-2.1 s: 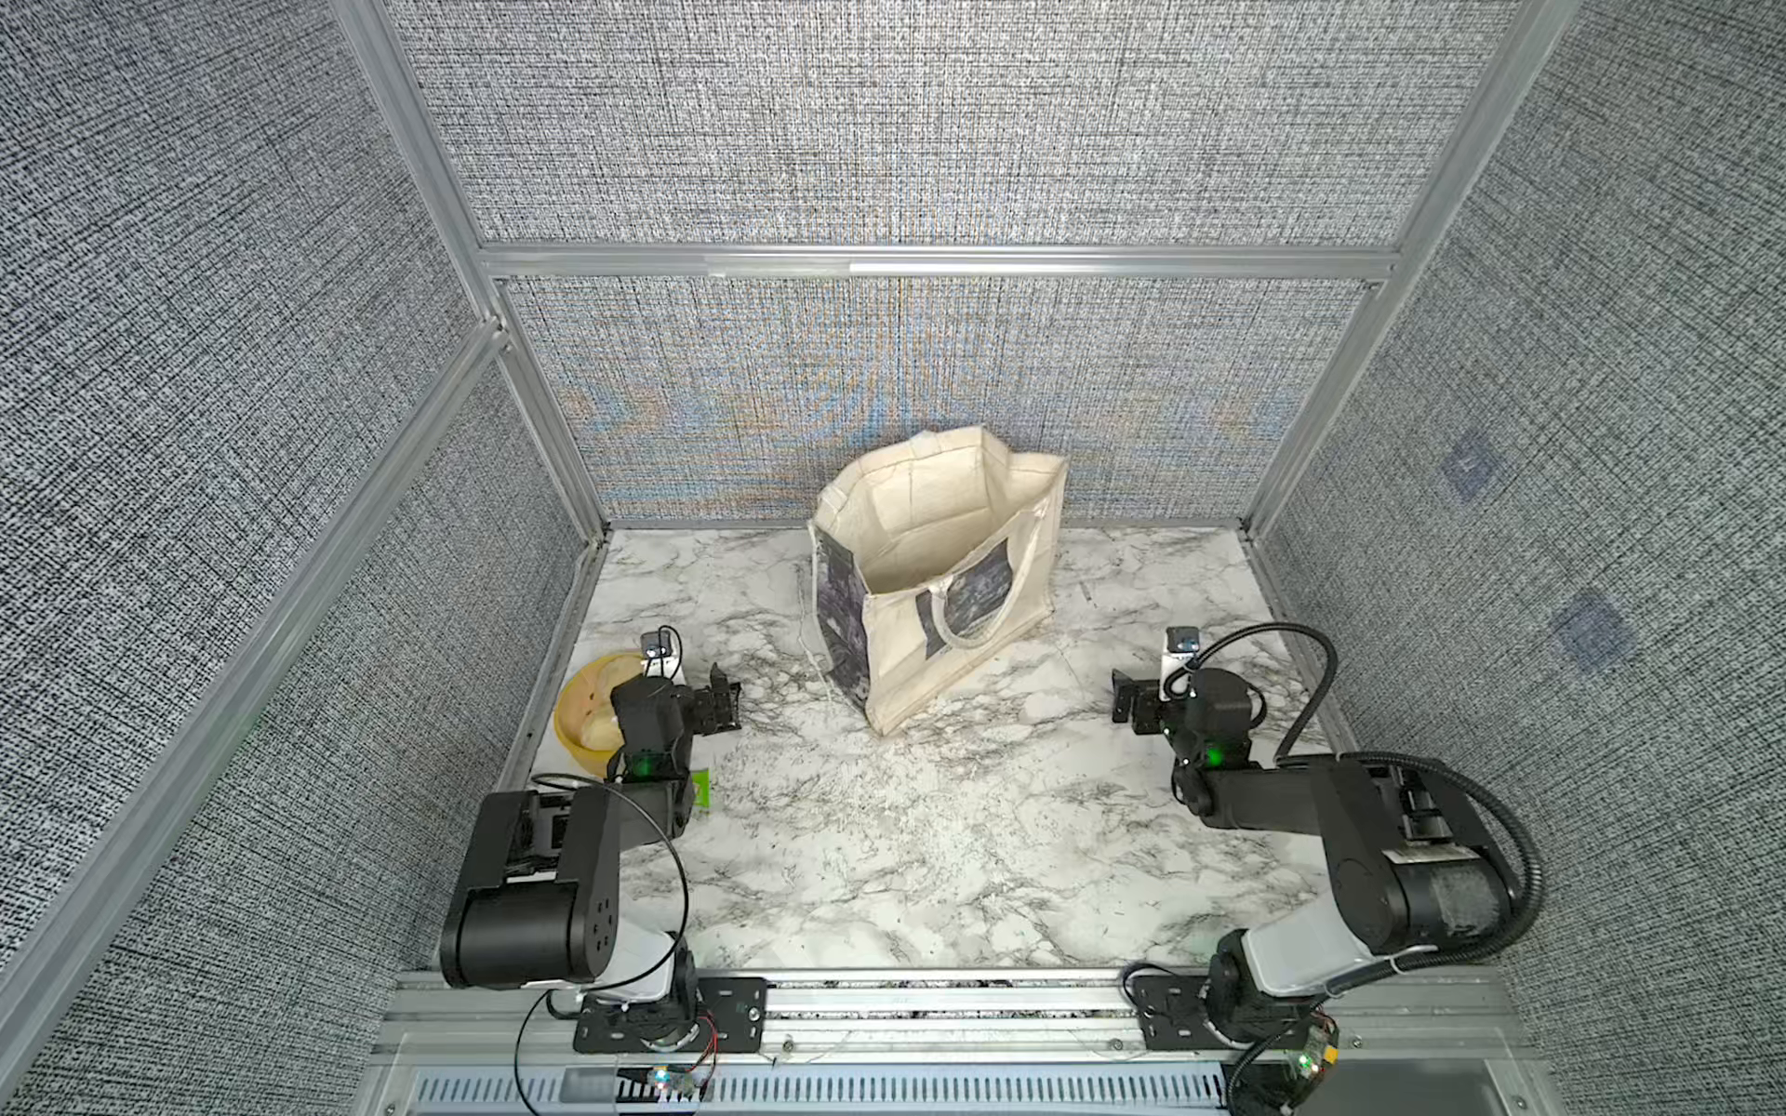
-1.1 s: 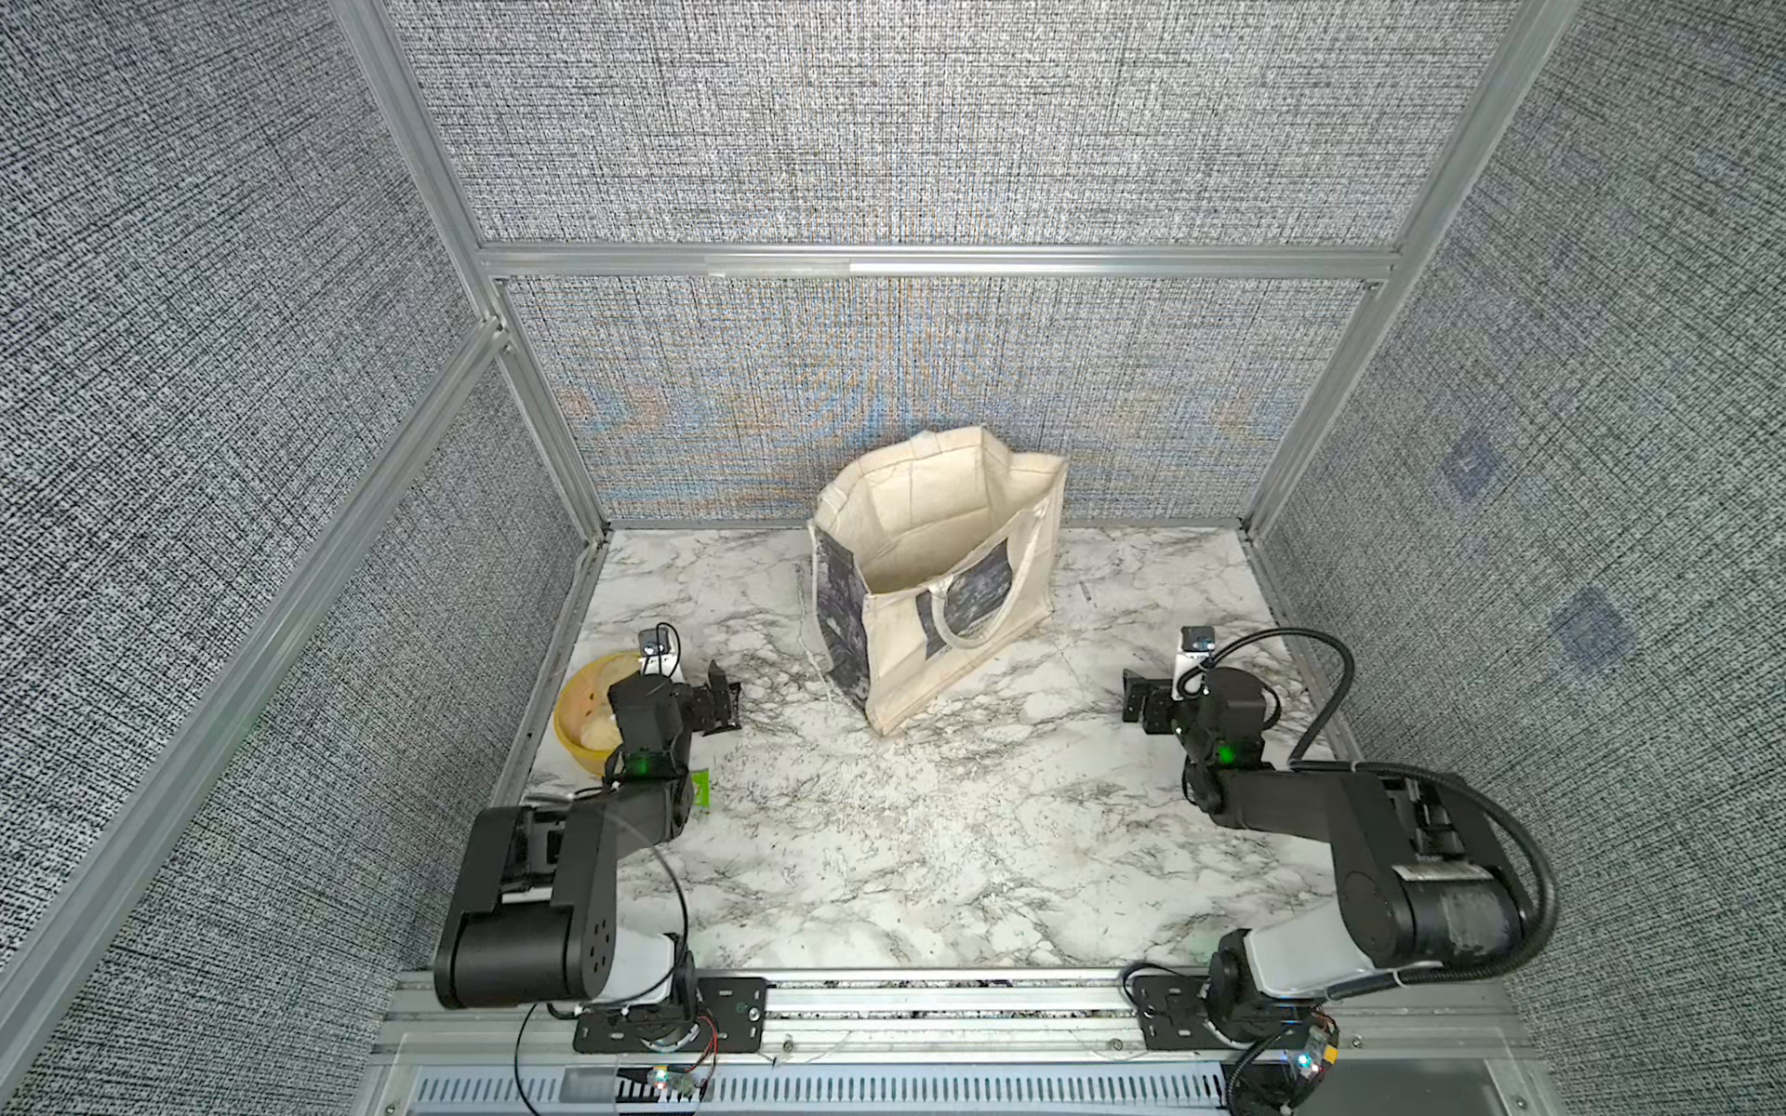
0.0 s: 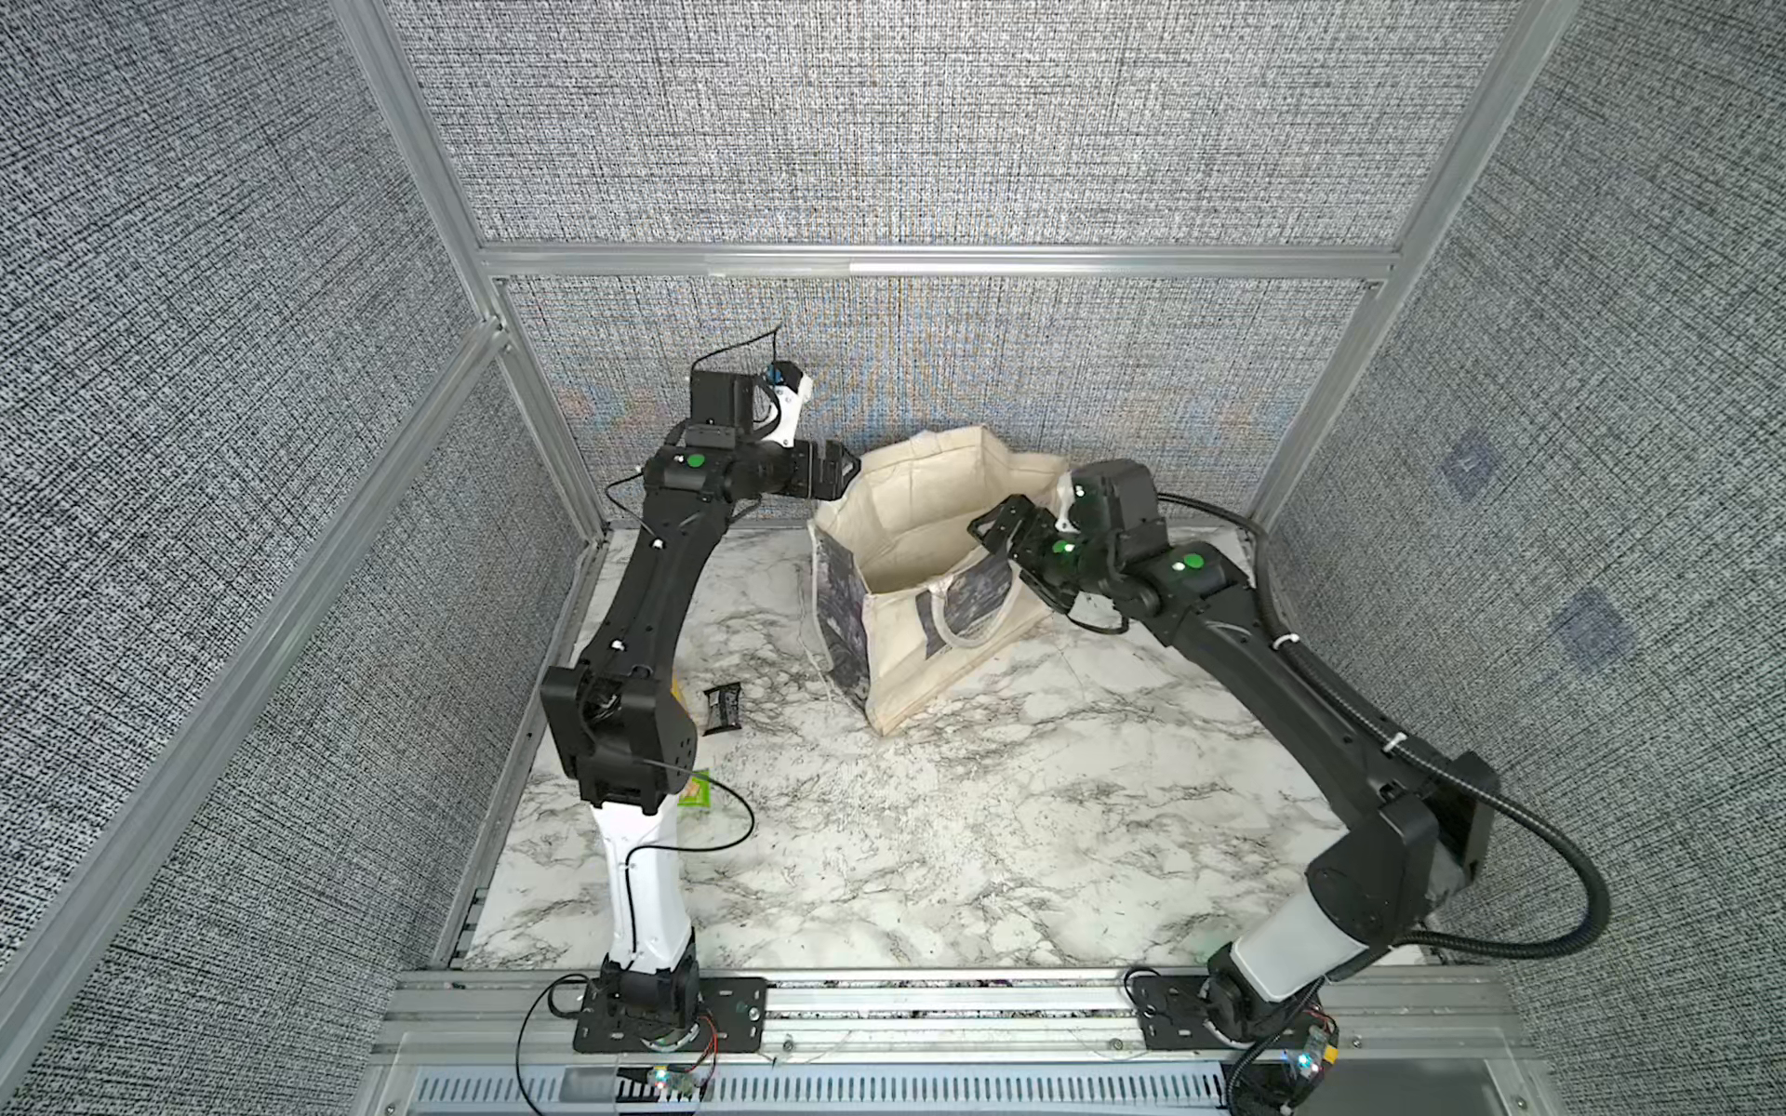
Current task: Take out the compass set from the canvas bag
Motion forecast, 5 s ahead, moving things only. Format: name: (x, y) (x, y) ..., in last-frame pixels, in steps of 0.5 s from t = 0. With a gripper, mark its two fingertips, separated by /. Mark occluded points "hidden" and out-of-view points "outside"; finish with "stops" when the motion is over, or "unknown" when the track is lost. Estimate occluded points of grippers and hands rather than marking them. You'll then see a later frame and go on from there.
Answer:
cream canvas tote bag: (938, 575) (938, 575) (941, 572) (945, 576) (949, 581) (953, 584) (951, 585) (932, 578) (933, 601) (934, 625) (938, 657)
clear compass case, green contents: hidden hidden hidden hidden hidden hidden hidden (924, 603) (911, 613) (899, 623) (896, 643)
robot's left gripper: (799, 457)/(858, 465) (798, 488)/(856, 495) (789, 467)/(848, 473) (827, 469)/(876, 479) (836, 470)/(874, 473) (869, 466)/(890, 465) (886, 488)/(901, 489) (884, 460)/(885, 460) (904, 490)/(905, 490) (908, 502)/(909, 503) (912, 526)/(913, 527)
robot's right gripper: (972, 526)/(1020, 570) (976, 547)/(993, 562) (995, 555)/(997, 557) (1001, 562)/(1003, 562) (1006, 564)/(1008, 565) (1009, 567)/(1010, 568) (1011, 570)/(1012, 571) (994, 576)/(996, 577) (975, 637)/(977, 638) (1058, 655)/(1078, 652) (952, 645)/(967, 635)

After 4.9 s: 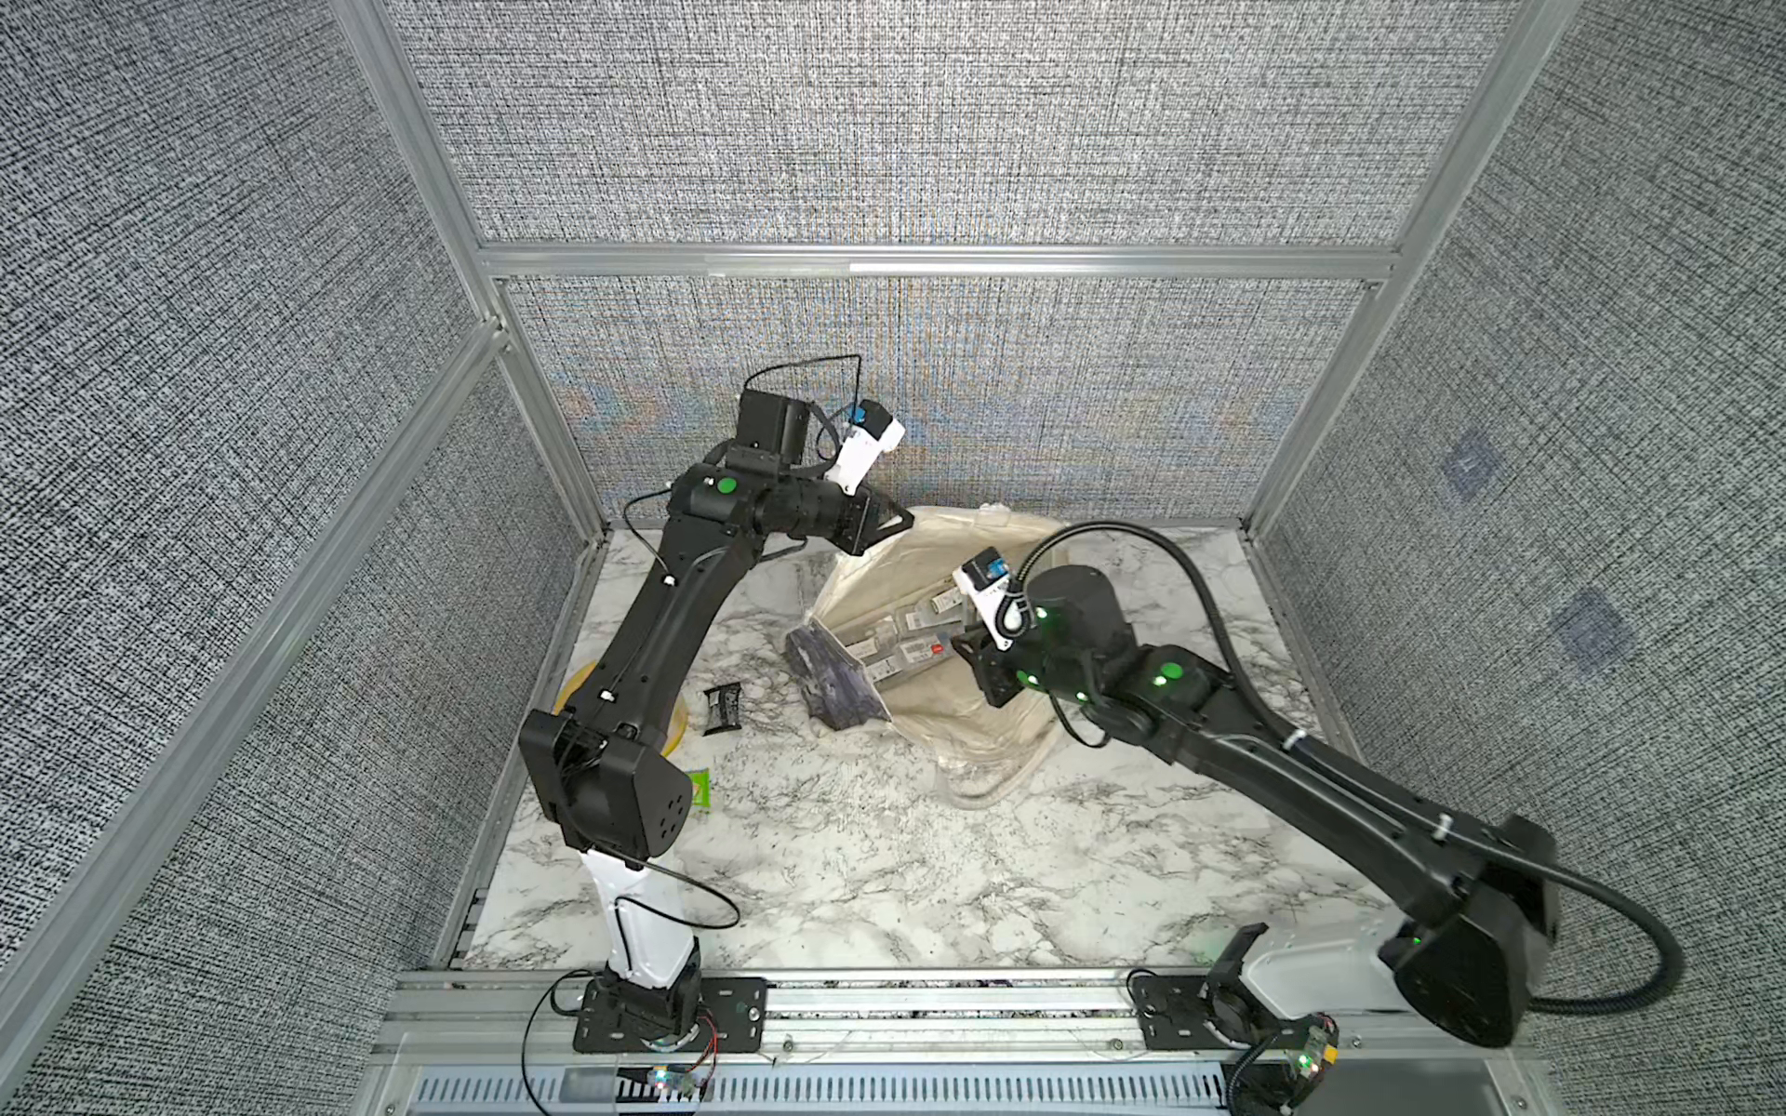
cream canvas tote bag: (935, 644) (949, 705) (983, 704) (987, 696) (984, 692) (979, 692) (968, 692) (954, 690) stops
clear compass case, grey contents: (968, 605) hidden hidden hidden hidden hidden hidden (989, 596) (1062, 595) (1133, 643) (1105, 731)
clear compass case, red label: (910, 658) (921, 724) (957, 742) hidden hidden (947, 734) (948, 732) stops
clear compass case, green contents: (893, 631) (907, 691) (938, 714) hidden hidden (924, 713) (925, 710) (924, 706) stops
clear compass case, white label: (941, 605) (947, 664) hidden hidden hidden hidden hidden hidden (952, 663) stops
robot's left gripper: (910, 520)/(911, 520) (926, 565)/(927, 565) (960, 609)/(961, 610) (953, 623)/(954, 624) (946, 626)/(947, 627) (942, 622)/(942, 623) (937, 622)/(938, 622) (935, 623)/(936, 624) (907, 589)/(908, 589) (885, 579)/(886, 579) (850, 570)/(852, 570)
robot's right gripper: (954, 641)/(967, 631) (978, 627)/(998, 622) (976, 662)/(1010, 659) (978, 660)/(1012, 656) (983, 652)/(1002, 652) (979, 640)/(991, 639) (959, 628)/(970, 627) (964, 613)/(976, 612) (1030, 549)/(1042, 548) (1153, 685)/(1165, 689) (1095, 719)/(1104, 723)

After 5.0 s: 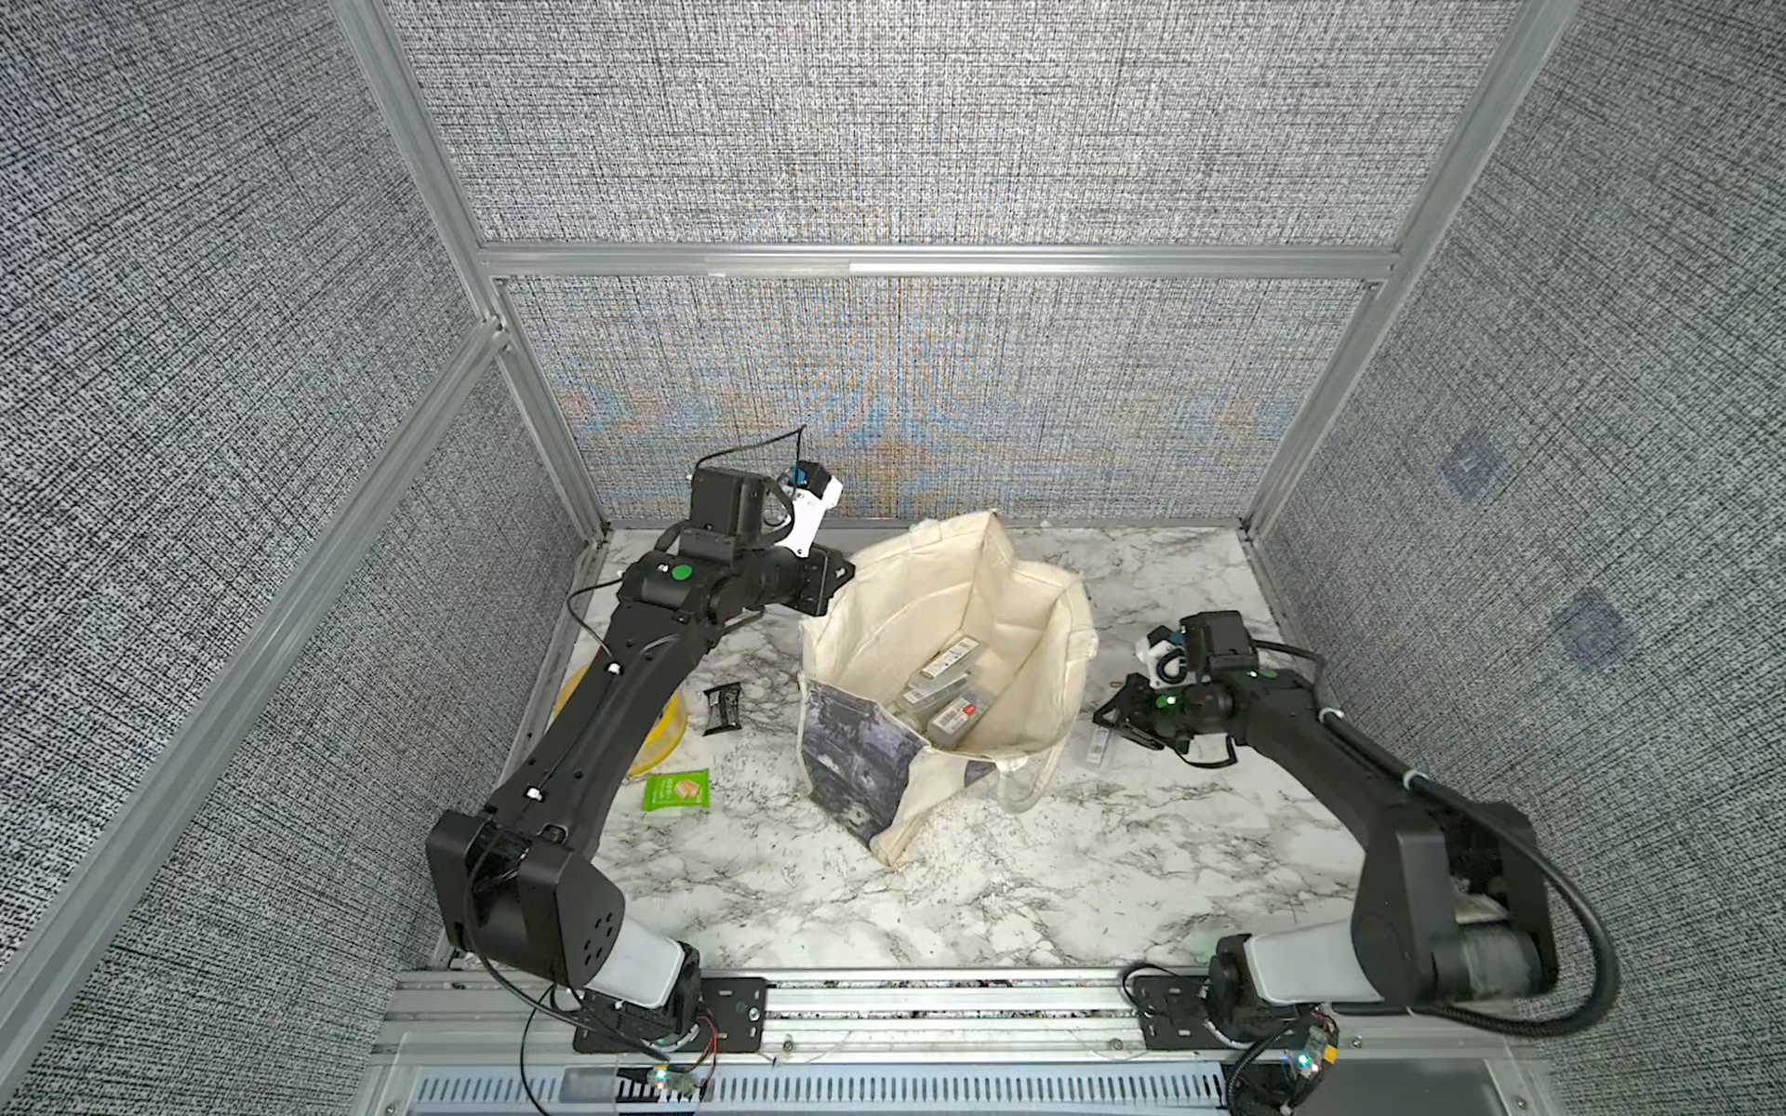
cream canvas tote bag: (946, 686) (927, 681) (929, 681) (932, 681) (934, 683) (935, 696) (935, 741) (938, 763) stops
clear compass case, grey contents: (1105, 731) (1074, 700) (1074, 703) (1072, 703) hidden hidden hidden hidden hidden hidden hidden
clear compass case, red label: (952, 720) (929, 714) (929, 714) (929, 714) (926, 714) (917, 720) (894, 742) (879, 756) stops
clear compass case, green contents: (921, 695) (901, 689) (901, 689) (901, 689) (894, 689) (887, 694) (873, 715) (865, 725) stops
clear compass case, white label: (949, 658) (935, 650) (935, 650) (935, 650) (938, 650) (942, 659) (949, 690) (949, 709) hidden hidden hidden
robot's left gripper: (850, 570)/(852, 570) (838, 564)/(839, 564) (842, 566)/(843, 566) (845, 567)/(846, 567) (862, 560)/(863, 561) (885, 569)/(886, 570) (906, 585)/(907, 585) (905, 605)/(906, 606) stops
robot's right gripper: (1095, 719)/(1104, 723) (1065, 696)/(1074, 700) (1060, 696)/(1078, 702) (1067, 687)/(1098, 697) (1063, 613)/(1096, 604) (935, 756)/(942, 716) (899, 855)/(896, 810) (919, 762)/(914, 720) stops

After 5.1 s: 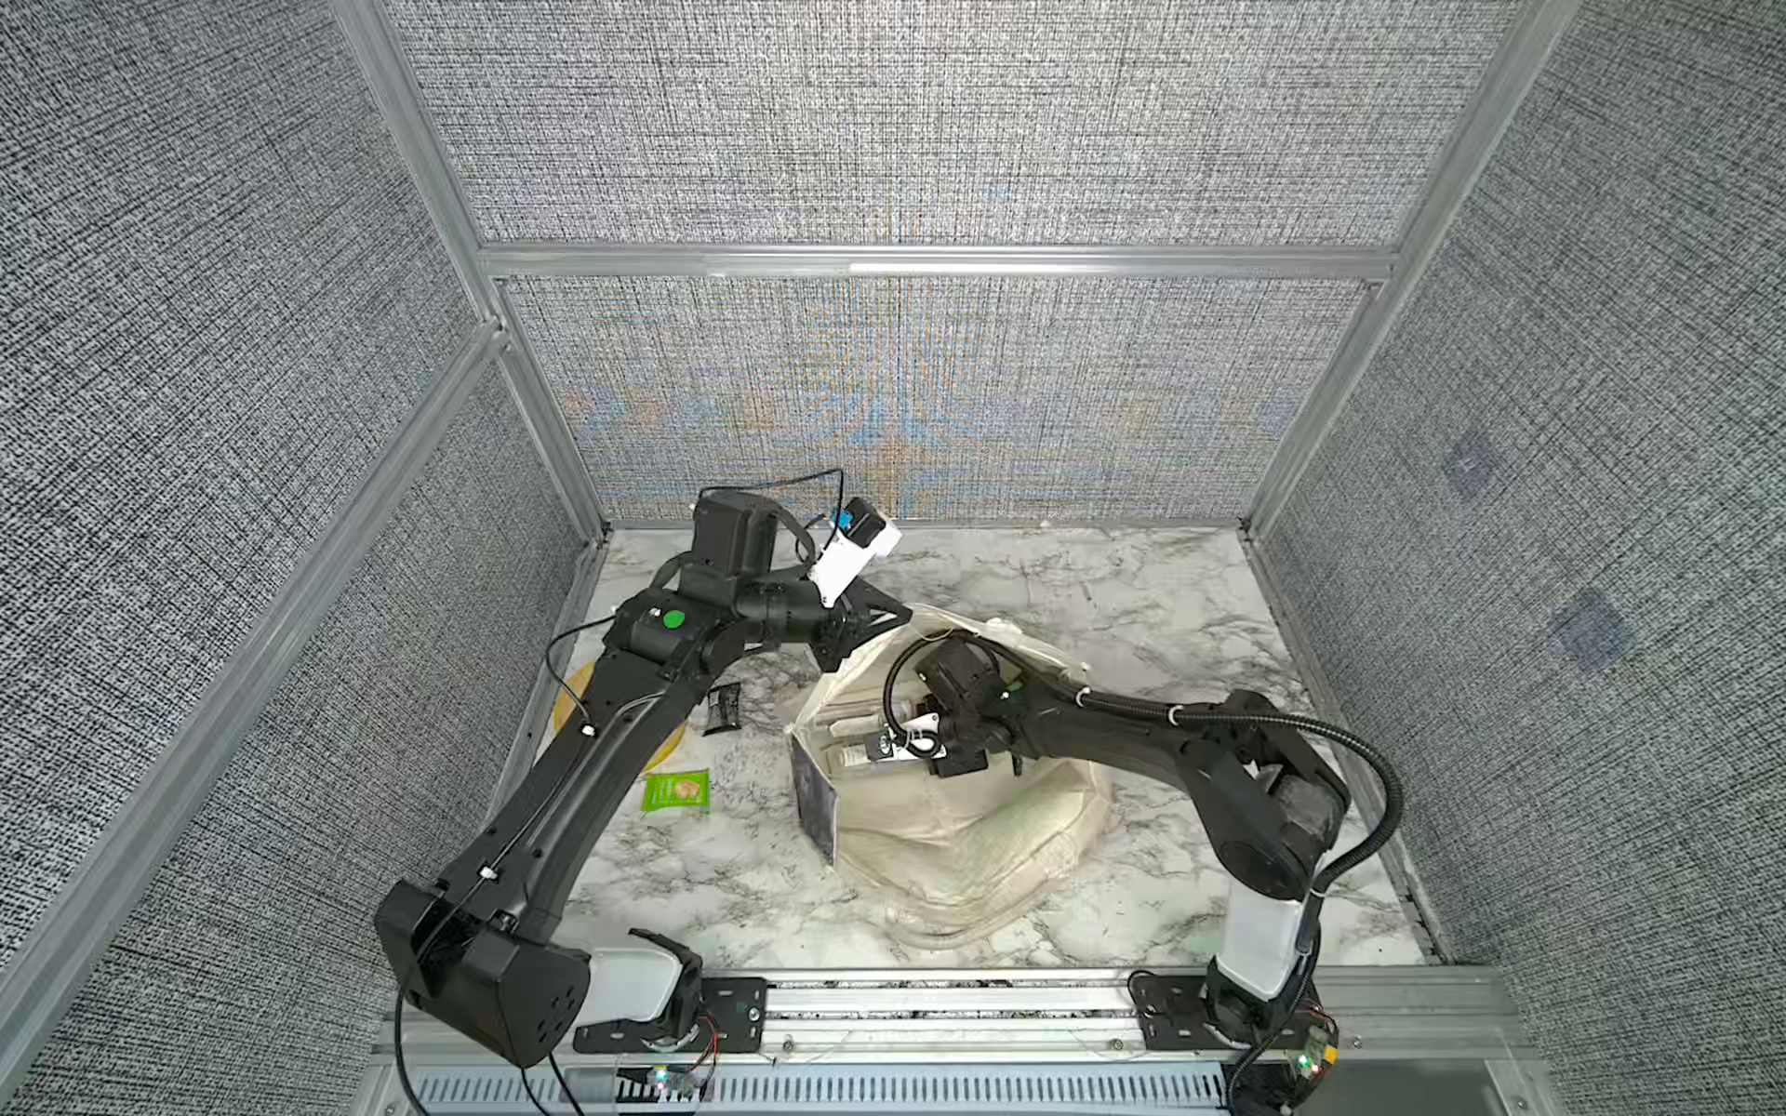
clear compass case, red label: (879, 753) (879, 748) (874, 742) (902, 758) (1031, 641) (1150, 606) (1129, 692) (1118, 706) stops
robot's right gripper: (929, 758)/(922, 726) (914, 740)/(909, 712) (881, 749)/(876, 718) (892, 771)/(890, 731) (962, 556)/(986, 514) (1155, 593)/(1185, 595) (1114, 651)/(1140, 657) (1103, 681)/(1128, 683) (1098, 684)/(1123, 686) (1095, 678)/(1127, 680) (1111, 616)/(1149, 619)

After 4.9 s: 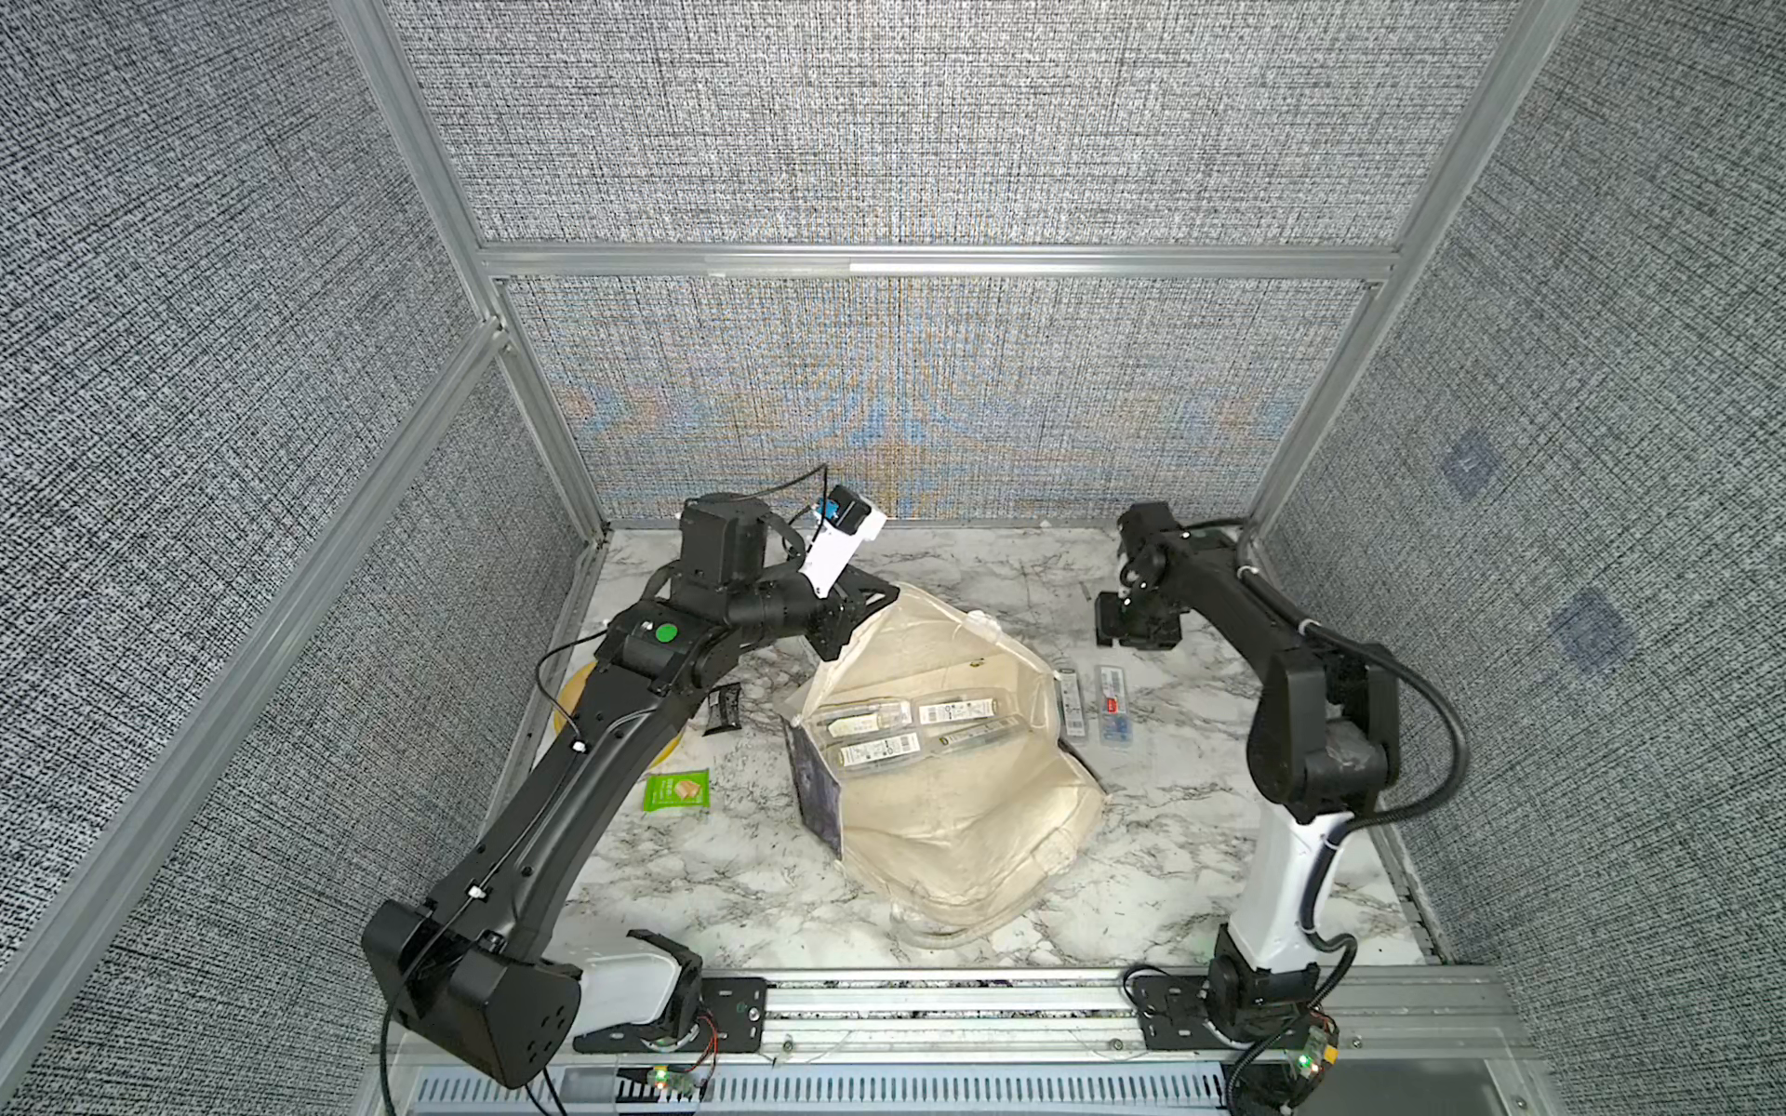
robot's right gripper: (1102, 642)/(1139, 644) (1058, 628)/(1087, 597) (949, 795)/(940, 748) (901, 789)/(886, 750) (893, 767)/(886, 735) (894, 771)/(885, 731) (886, 768)/(878, 729) (884, 750)/(881, 715) (888, 766)/(884, 728) (884, 779)/(877, 739) (888, 791)/(879, 746)

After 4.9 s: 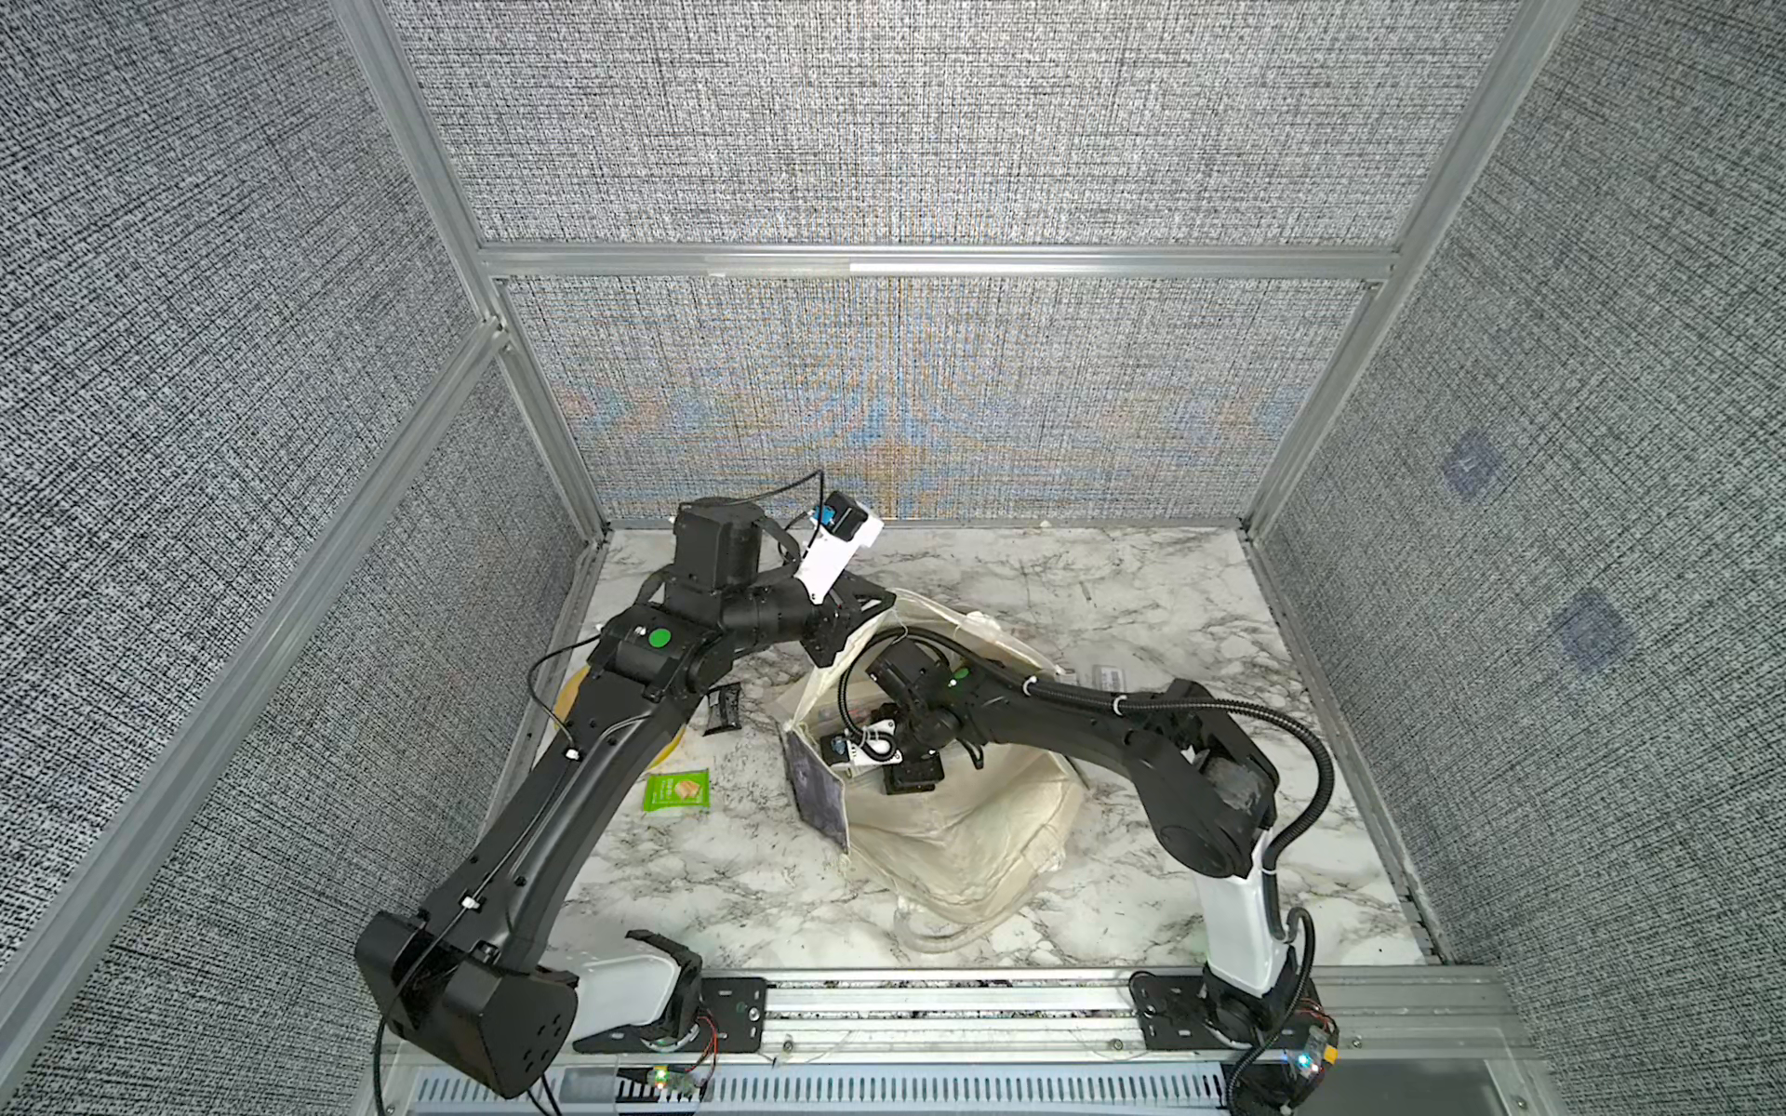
clear compass case, green contents: (857, 731) (857, 733) (855, 734) (858, 730) (880, 723) (943, 682) (1078, 626) (1190, 635) (1157, 703) stops
robot's right gripper: (886, 791)/(877, 745) (885, 763)/(880, 735) (885, 760)/(881, 735) (881, 738)/(879, 725) (899, 737)/(899, 724) (940, 765)/(943, 749) (1102, 562)/(1115, 554) (1182, 642)/(1193, 647) (1150, 693)/(1159, 697) (1143, 698)/(1160, 706) (1149, 694)/(1175, 705)

